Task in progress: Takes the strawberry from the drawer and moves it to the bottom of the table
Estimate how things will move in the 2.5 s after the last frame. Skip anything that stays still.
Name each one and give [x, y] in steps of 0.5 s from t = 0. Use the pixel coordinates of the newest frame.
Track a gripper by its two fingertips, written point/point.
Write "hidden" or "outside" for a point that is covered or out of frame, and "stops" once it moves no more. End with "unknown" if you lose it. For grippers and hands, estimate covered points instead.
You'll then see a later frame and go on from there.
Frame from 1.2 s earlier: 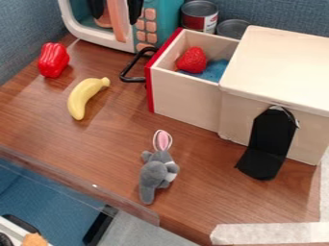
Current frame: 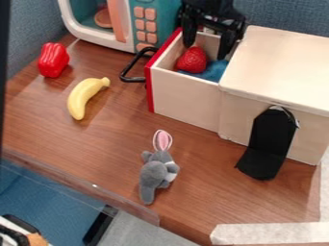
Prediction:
red strawberry: [192, 60] [190, 61] [189, 61] [172, 34] [146, 35] [119, 104]
blue cloth: [209, 70] [206, 69] [203, 68] stops
black robot gripper: [188, 47]/[221, 59] [181, 56]/[213, 67] [175, 65]/[204, 75] [157, 43]/[187, 52] [129, 45]/[162, 52] [102, 113]/[134, 120]

